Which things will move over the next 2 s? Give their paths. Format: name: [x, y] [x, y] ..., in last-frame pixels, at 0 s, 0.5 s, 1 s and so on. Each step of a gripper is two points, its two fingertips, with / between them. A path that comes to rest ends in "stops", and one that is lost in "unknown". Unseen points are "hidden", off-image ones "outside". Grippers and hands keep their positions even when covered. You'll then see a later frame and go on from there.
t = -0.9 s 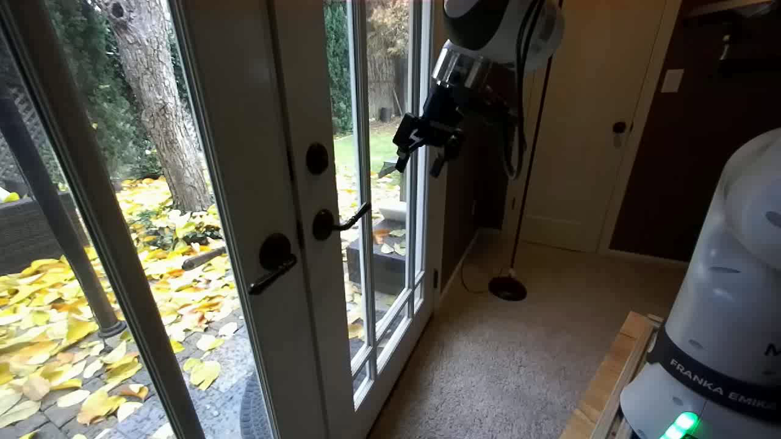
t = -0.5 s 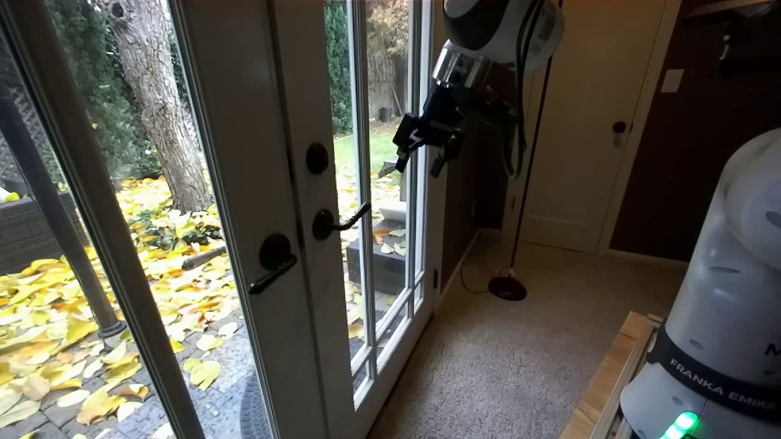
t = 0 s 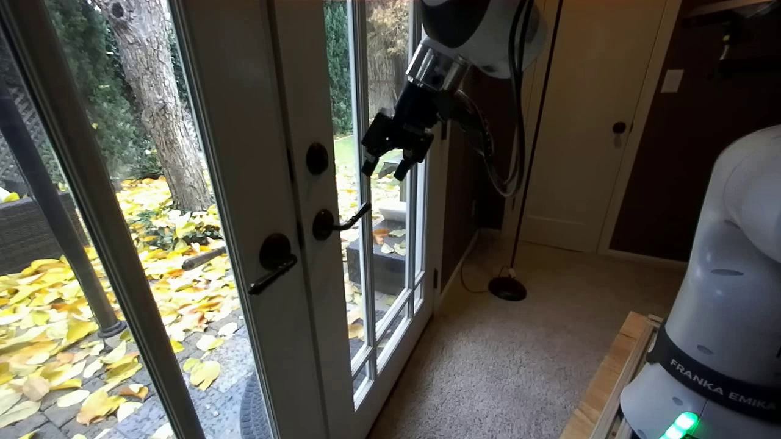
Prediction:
gripper: [398, 178]/[369, 174] [363, 189]/[347, 188] [339, 193]/[339, 193] [331, 210]/[329, 210] [321, 221]/[321, 221]

